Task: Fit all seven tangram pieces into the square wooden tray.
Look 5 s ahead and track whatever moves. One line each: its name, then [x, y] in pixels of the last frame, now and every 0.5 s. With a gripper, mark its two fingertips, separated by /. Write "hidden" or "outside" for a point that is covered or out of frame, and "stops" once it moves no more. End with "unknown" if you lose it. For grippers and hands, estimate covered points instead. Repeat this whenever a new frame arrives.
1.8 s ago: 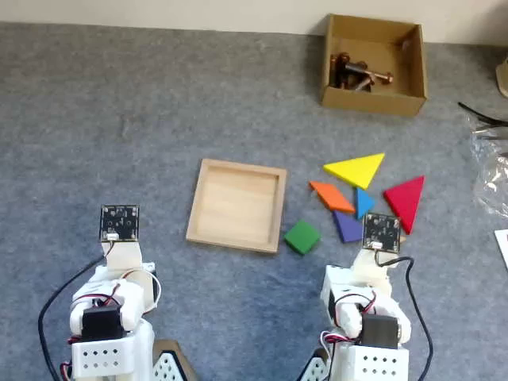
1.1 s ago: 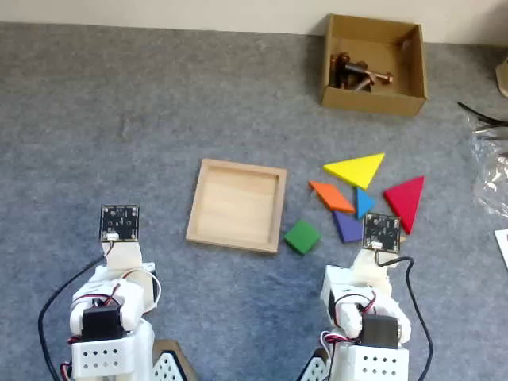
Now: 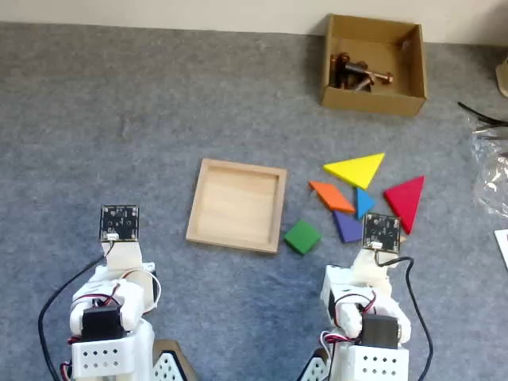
right gripper: [361, 270]/[369, 271] [365, 259]/[373, 260] [378, 258]/[386, 259] [391, 257]/[399, 258] [405, 247]/[413, 248] [423, 220]/[431, 222] [431, 205]/[439, 208] [414, 186]/[424, 190] [391, 182]/[406, 188] [383, 187]/[407, 198] [384, 189]/[413, 202]

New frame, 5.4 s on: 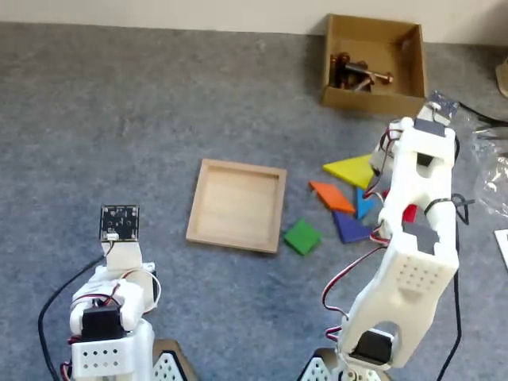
red triangle: [406, 201] [404, 201] [403, 201] [401, 201] [401, 201] [400, 201] [400, 201] [393, 200] [383, 198] [356, 196] [347, 200]
right gripper: [387, 188]/[418, 204] [387, 191]/[418, 208] [388, 194]/[417, 211] [387, 196]/[415, 211] [387, 197]/[413, 210] [387, 199]/[413, 209] [387, 200]/[413, 208] [381, 200]/[407, 203] [371, 199]/[398, 198] [344, 194]/[371, 190] [335, 198]/[361, 192]

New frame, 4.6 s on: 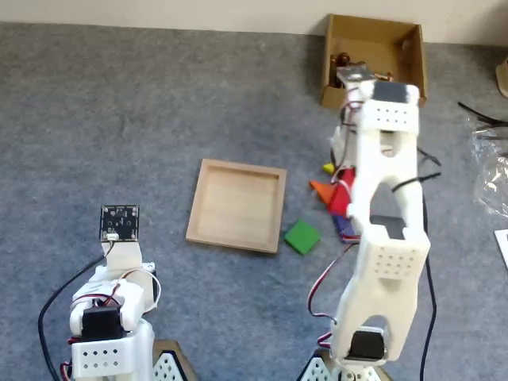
red triangle: [351, 195] [346, 202] [340, 208] [339, 213] [341, 217] hidden hidden hidden hidden hidden [344, 217]
right gripper: [339, 193]/[366, 189] [334, 199]/[360, 193] [328, 205]/[355, 196] [327, 211]/[354, 200] [329, 216]/[356, 205] [336, 232]/[360, 218] [342, 244]/[363, 227] [341, 251]/[357, 230] [338, 245]/[355, 224] [337, 237]/[355, 217] [335, 231]/[353, 211]

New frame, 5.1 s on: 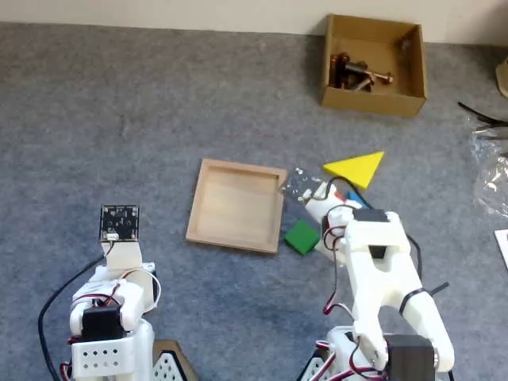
red triangle: [344, 217] [337, 211] [335, 210] hidden hidden hidden [357, 225] hidden hidden hidden hidden
right gripper: [334, 229]/[352, 210] [327, 222]/[346, 202] [326, 221]/[346, 203] [333, 228]/[357, 215] [338, 230]/[363, 218] [342, 228]/[366, 216] [345, 226]/[369, 213] [344, 228]/[368, 216] [341, 231]/[365, 219] stops

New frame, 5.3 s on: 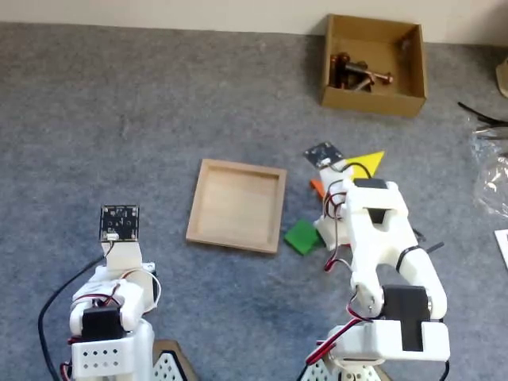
right gripper: [341, 233]/[364, 221] [340, 220]/[364, 208] [311, 222]/[334, 208] [281, 224]/[302, 207] [267, 221]/[288, 205] [257, 218]/[279, 204] [247, 215]/[271, 202] [247, 216]/[273, 210] [249, 216]/[276, 214] [250, 215]/[277, 216] [252, 214]/[279, 217]

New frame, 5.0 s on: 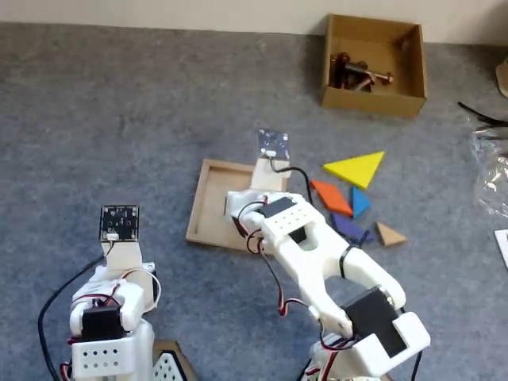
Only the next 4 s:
square wooden tray: [237, 206] [239, 206] [244, 207] [260, 211] [273, 212] [280, 214] stops
purple triangle: [349, 229] [349, 229] [350, 229] [358, 229] [364, 230] [367, 231] [369, 231] hidden [369, 231]
small tan triangle: [390, 236] [390, 236] [390, 236] [391, 236] [396, 235] [399, 235] [401, 235] [401, 235] hidden
right gripper: [252, 214]/[279, 217] [253, 215]/[280, 217] [258, 214]/[285, 217] [274, 213]/[301, 215] [278, 215]/[311, 214] [278, 217]/[317, 214] [280, 215]/[319, 210] [289, 201]/[328, 195] [317, 187]/[356, 181]

